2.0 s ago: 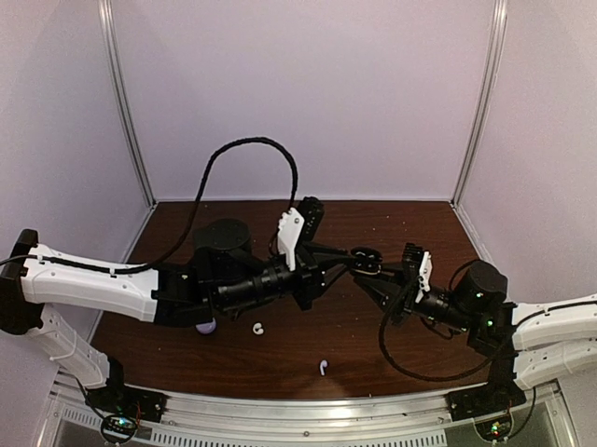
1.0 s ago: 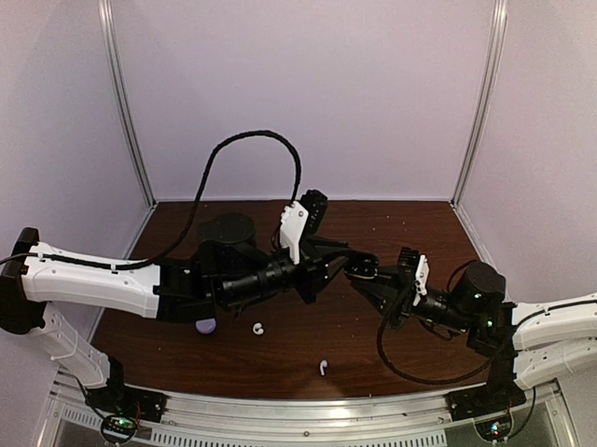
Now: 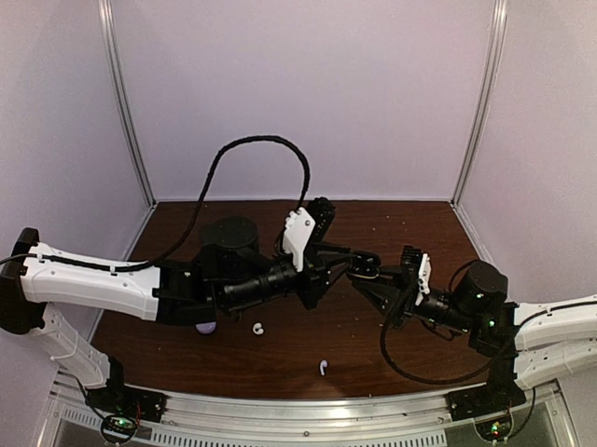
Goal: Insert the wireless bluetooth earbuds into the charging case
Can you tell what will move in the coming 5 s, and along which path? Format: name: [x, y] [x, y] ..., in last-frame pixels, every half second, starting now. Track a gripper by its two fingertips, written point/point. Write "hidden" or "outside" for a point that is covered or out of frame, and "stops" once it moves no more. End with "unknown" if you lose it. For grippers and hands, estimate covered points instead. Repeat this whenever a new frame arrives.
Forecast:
black charging case: [364, 265] [366, 265] [366, 267] [365, 268] [364, 269] [363, 270] [361, 270] [359, 276] [352, 300] [340, 310] [340, 308]
robot's left gripper: [350, 253]/[355, 259] [353, 253]/[358, 259] [354, 255]/[359, 261] [354, 255]/[361, 264] [354, 257]/[363, 268] [347, 246]/[364, 269] [356, 255]/[374, 302] [332, 229]/[355, 278] [327, 229]/[338, 281] [334, 259]/[341, 307] [330, 252]/[343, 299]
robot's right gripper: [353, 283]/[357, 273] [354, 283]/[359, 273] [355, 285]/[359, 274] [355, 285]/[359, 275] [353, 286]/[357, 275] [353, 286]/[357, 275] [353, 285]/[357, 274] [352, 288]/[355, 278] [346, 318]/[346, 306] [337, 327]/[336, 316] [337, 329]/[336, 317]

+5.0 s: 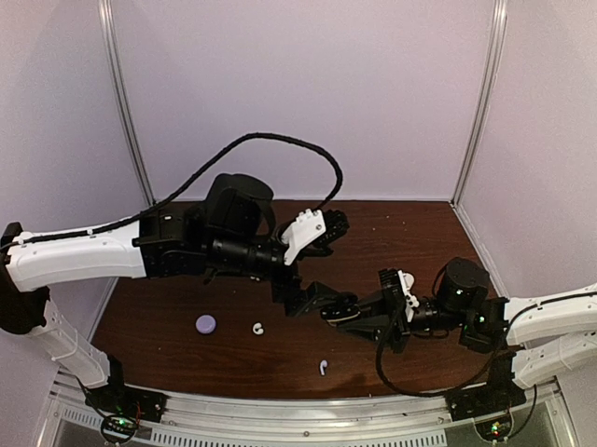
black charging case: [340, 308] [340, 308] [338, 316] [337, 317] [337, 317] [335, 315] stops
robot's left gripper: [331, 252]/[343, 299] [320, 241]/[325, 297] [316, 263]/[311, 322] [322, 273]/[316, 331] [325, 273]/[319, 331] [326, 273]/[322, 329] [330, 271]/[327, 328] [335, 272]/[331, 329] [338, 274]/[333, 331] [344, 273]/[340, 330] [348, 276]/[342, 333]
robot's right gripper: [337, 329]/[336, 318] [338, 327]/[337, 315] [337, 336]/[334, 325] [337, 336]/[334, 325] [335, 339]/[333, 327] [334, 338]/[331, 326] [332, 336]/[329, 325] [331, 338]/[328, 327] stops

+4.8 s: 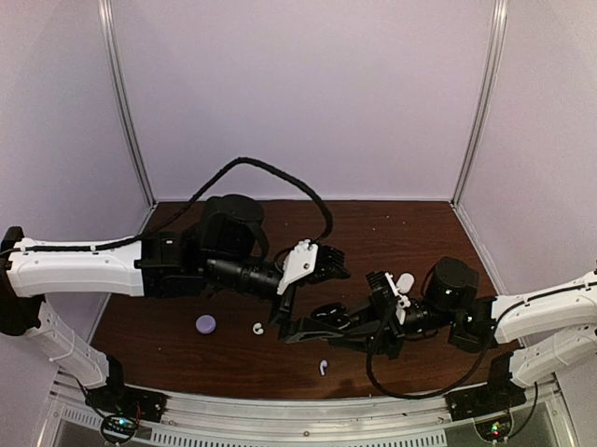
black charging case: [330, 318] [339, 305] [348, 292] [346, 292] [348, 287] [352, 276] [352, 268] [331, 256] [326, 248] [322, 247] [322, 247]
robot's left gripper: [348, 276]/[342, 333] [327, 246]/[327, 305] [321, 261]/[321, 314] [337, 278]/[333, 331] [342, 279]/[337, 335] [323, 248]/[332, 295] [286, 171]/[306, 185] [281, 168]/[298, 168] [279, 166]/[293, 164] [279, 168]/[293, 166] [270, 203]/[289, 204]
robot's right gripper: [329, 342]/[326, 330] [337, 330]/[334, 319] [344, 310]/[342, 300] [340, 311]/[339, 301] [341, 301]/[341, 293] [348, 284]/[348, 277] [350, 277]/[353, 273] [327, 260]/[332, 259] [324, 254]/[329, 254] [326, 249]/[340, 249] [360, 233]/[379, 231]

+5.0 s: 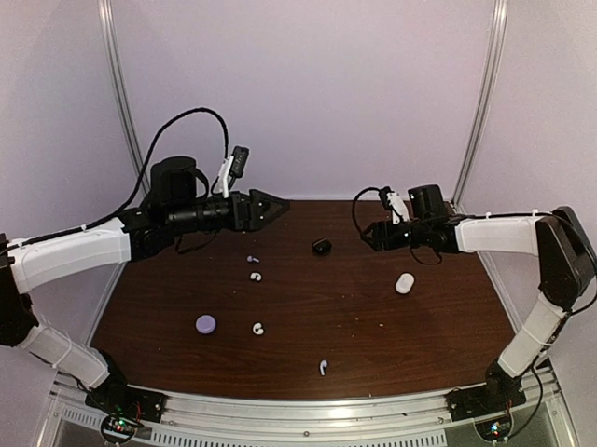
white charging case: [405, 283] [405, 283] hidden [367, 311] [358, 315] [346, 318] [344, 313] [341, 308] [336, 300] [323, 287] [318, 287]
robot's left gripper: [269, 205]/[288, 206] [258, 207]/[280, 213] [257, 210]/[279, 215] [257, 212]/[280, 217] [259, 215]/[281, 220] [258, 215]/[281, 220] [254, 220]/[279, 225] [252, 223]/[278, 227] [240, 239]/[265, 243] [272, 263]/[282, 267] [300, 284]/[305, 290]
robot's right gripper: [363, 236]/[382, 234] [392, 275]/[420, 263] [392, 290]/[415, 278] [380, 295]/[401, 286] [347, 331]/[364, 316] [341, 329]/[358, 312] [333, 324]/[350, 309] [331, 324]/[349, 308] [333, 312]/[349, 296] [315, 300]/[330, 276] [310, 302]/[324, 275]

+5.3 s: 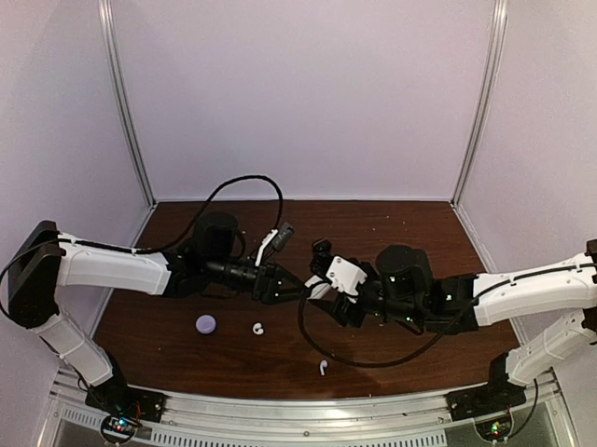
white charging case: [318, 287] [318, 289] [318, 291] [315, 300] [312, 307] [311, 278] [306, 232] [293, 221] [291, 227] [295, 252] [298, 275]
robot's left gripper: [305, 287]/[309, 293] [309, 285]/[312, 290] [312, 283]/[315, 288] [317, 279]/[321, 285] [320, 287]/[323, 291] [320, 275]/[322, 278] [301, 210]/[302, 215] [286, 202]/[285, 207] [281, 206]/[280, 212] [275, 203]/[282, 223] [273, 247]/[272, 275]
robot's right gripper: [311, 301]/[326, 273] [313, 302]/[328, 272] [314, 302]/[328, 272] [312, 311]/[325, 280] [311, 317]/[321, 286] [315, 309]/[338, 262] [325, 282]/[348, 248] [293, 253]/[305, 231] [282, 236]/[288, 225] [295, 246]/[300, 237] [304, 287]/[306, 277]

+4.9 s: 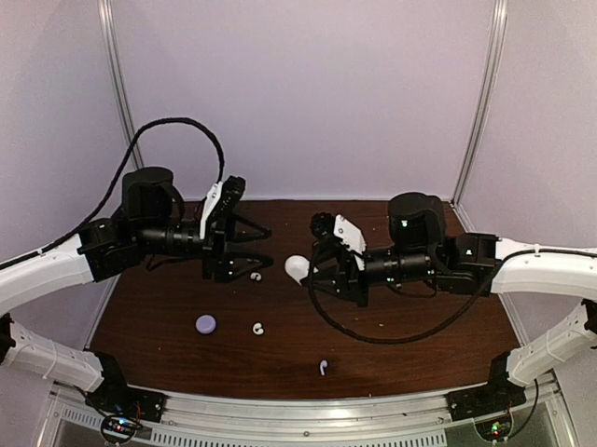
white charging case: [298, 270] [298, 286] [298, 292] [299, 290] [306, 261] [302, 243] stops
robot's left gripper: [270, 234]/[272, 261] [287, 272]/[282, 299] [295, 281]/[293, 297] [296, 284]/[295, 294] [297, 254]/[297, 263] [291, 233]/[291, 242] stops
robot's right gripper: [302, 281]/[305, 270] [300, 301]/[301, 290] [301, 304]/[302, 293] [301, 302]/[302, 292] [324, 294]/[335, 252] [317, 273]/[323, 243] [303, 253]/[305, 232] [295, 258]/[296, 241] stops

